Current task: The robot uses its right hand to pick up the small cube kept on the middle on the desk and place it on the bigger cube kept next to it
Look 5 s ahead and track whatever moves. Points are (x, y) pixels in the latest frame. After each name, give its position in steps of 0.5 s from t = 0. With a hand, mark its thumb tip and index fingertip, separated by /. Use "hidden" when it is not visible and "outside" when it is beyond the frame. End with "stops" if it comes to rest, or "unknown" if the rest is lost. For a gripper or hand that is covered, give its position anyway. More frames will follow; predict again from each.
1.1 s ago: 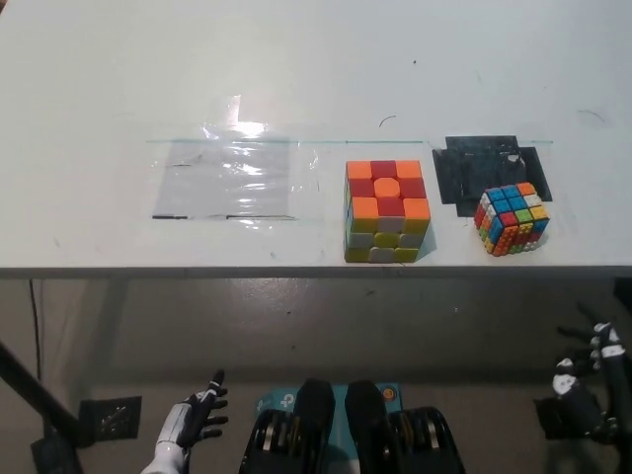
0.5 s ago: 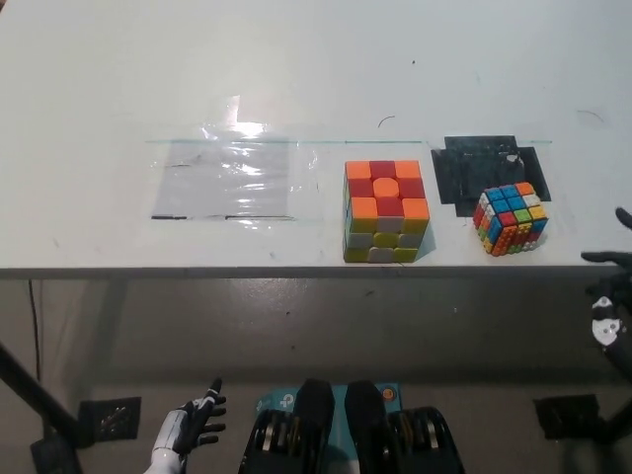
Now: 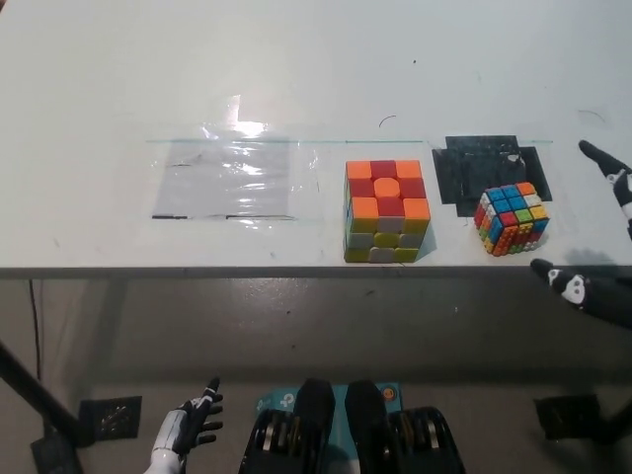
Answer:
small multicolored puzzle cube: (512, 218) (512, 218) (512, 218) (510, 217) (507, 210) (517, 207) (498, 212) (498, 214) (498, 210) (497, 197) (482, 158)
left robot hand: (215, 378)/(223, 397) (212, 374)/(220, 394) (210, 374)/(219, 396) (210, 374)/(220, 397) (210, 370)/(218, 391) (210, 362)/(217, 382) (209, 351)/(217, 373) (206, 346)/(216, 369) (208, 347)/(219, 371) (209, 350)/(218, 373) (207, 358)/(215, 380)
right robot hand: (532, 263)/(580, 143) (501, 259)/(525, 147) (483, 244)/(493, 157) (467, 236)/(465, 155) (481, 230)/(476, 164) (496, 219)/(495, 157) (474, 213)/(477, 159) (471, 212)/(484, 176) (471, 207)/(486, 177) (470, 192)/(483, 164) (458, 153)/(455, 124)

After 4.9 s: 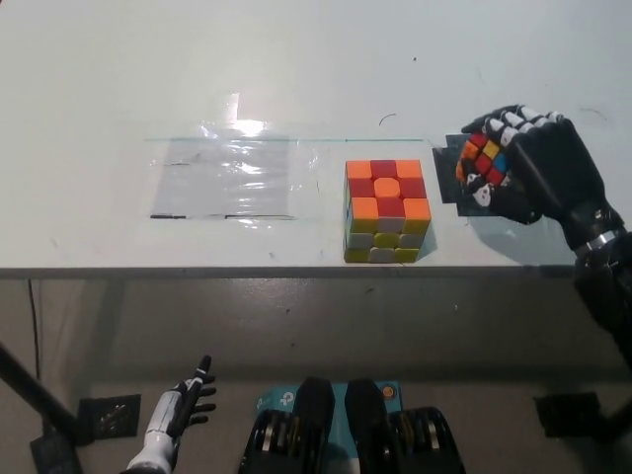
small multicolored puzzle cube: (489, 164) (457, 132) (402, 141) (393, 155) (391, 165) (388, 173) (381, 169) stops
right robot hand: (464, 159)/(462, 130) (433, 129)/(428, 97) (377, 139)/(370, 107) (366, 154)/(359, 123) (363, 163)/(357, 132) (360, 174)/(365, 133) (351, 206)/(347, 122) (354, 214)/(346, 120) (385, 225)/(379, 96) (456, 310)/(477, 201) (528, 365)/(557, 291)

